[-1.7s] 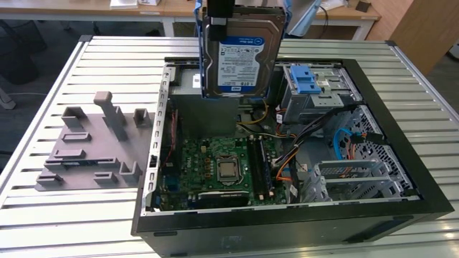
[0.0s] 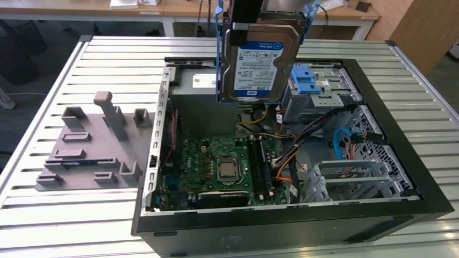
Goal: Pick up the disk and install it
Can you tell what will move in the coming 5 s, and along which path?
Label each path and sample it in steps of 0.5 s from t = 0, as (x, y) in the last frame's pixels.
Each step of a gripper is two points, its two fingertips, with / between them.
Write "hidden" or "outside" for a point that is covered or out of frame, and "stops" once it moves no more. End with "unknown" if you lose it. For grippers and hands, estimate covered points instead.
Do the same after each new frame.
hard disk in blue caddy: (260, 59) (262, 63) (263, 68) (265, 73) (269, 78) (274, 85) (280, 91) (285, 97) (291, 103) (298, 108) (306, 112)
gripper: (235, 32)/(236, 44) (237, 36)/(238, 48) (238, 40)/(240, 53) (239, 46)/(241, 60) (240, 53)/(242, 67) (243, 60)/(245, 75) (252, 63)/(254, 78) (258, 67)/(261, 83) (261, 75)/(264, 91) (267, 81)/(270, 98) (278, 84)/(282, 101)

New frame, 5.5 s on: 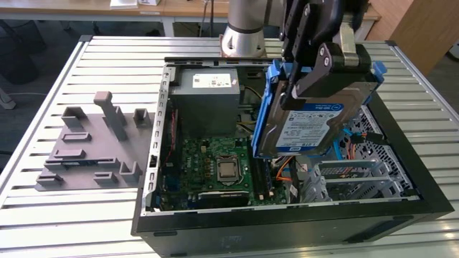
hard disk in blue caddy: (313, 117) (319, 122) (327, 124) (335, 125) (344, 130) (354, 136) (362, 137) (369, 137) (374, 138) (379, 139) (384, 139)
gripper: (285, 89)/(290, 107) (289, 95)/(294, 114) (298, 97)/(303, 115) (311, 99)/(318, 117) (320, 105)/(327, 124) (330, 109)/(337, 128) (339, 110)/(347, 129) (350, 111)/(358, 130) (360, 111)/(369, 130) (364, 112)/(374, 131) (371, 114)/(381, 132)

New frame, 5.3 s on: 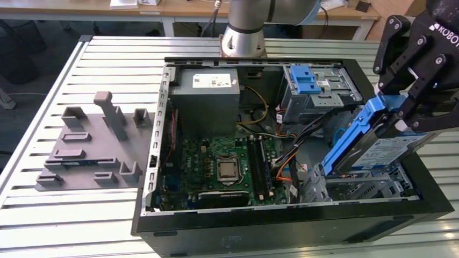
hard disk in blue caddy: (387, 140) (386, 139) (385, 139) (385, 140) (383, 141) (382, 142) (381, 143) (380, 144) (379, 145) (377, 146) (376, 148)
gripper: (373, 114)/(384, 133) (373, 115)/(383, 133) (371, 114)/(381, 132) (371, 115)/(381, 133) (370, 117)/(380, 135) (369, 119)/(379, 136) (368, 120)/(378, 137) (367, 121)/(376, 139) (366, 123)/(374, 140) (364, 125)/(373, 142) (363, 126)/(371, 144)

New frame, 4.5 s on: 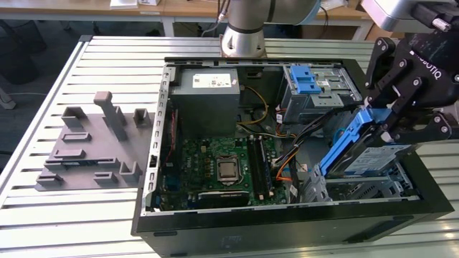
hard disk in blue caddy: (377, 146) (376, 148) (374, 149) (373, 150) (371, 151) (369, 153) (367, 155) (365, 157) (364, 158) (362, 160) (360, 161)
gripper: (364, 125)/(373, 142) (363, 126)/(371, 144) (361, 128)/(369, 146) (360, 130)/(368, 148) (358, 133)/(365, 150) (356, 136)/(364, 152) (354, 138)/(362, 155) (352, 140)/(359, 157) (351, 142)/(358, 159) (350, 144)/(357, 160) (348, 146)/(355, 162)

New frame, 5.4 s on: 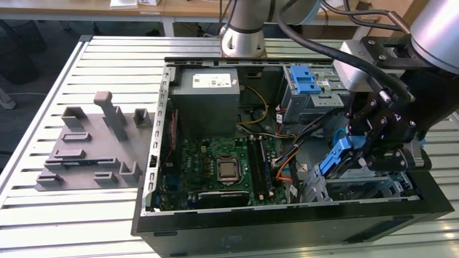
hard disk in blue caddy: (359, 163) (352, 170) (345, 178) stops
gripper: (347, 148)/(353, 164) (344, 151)/(351, 167) (342, 151)/(350, 171) (341, 153)/(348, 171) (343, 160)/(345, 165) (344, 162)/(345, 163) (345, 162)/(345, 162) (345, 161)/(345, 162) (345, 161)/(345, 162) (349, 161)/(350, 161) (359, 161)/(359, 161)

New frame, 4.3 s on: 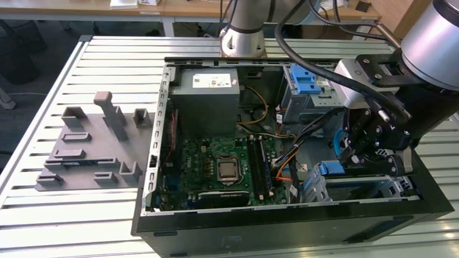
gripper: (346, 161)/(347, 161) (355, 161)/(355, 161) (364, 160)/(364, 161) (368, 160)/(368, 160) (371, 160)/(372, 160) (373, 158)/(373, 159) (376, 155)/(376, 156) (378, 151)/(378, 152) (376, 148)/(377, 148) (374, 143)/(374, 143) (374, 139)/(374, 140)

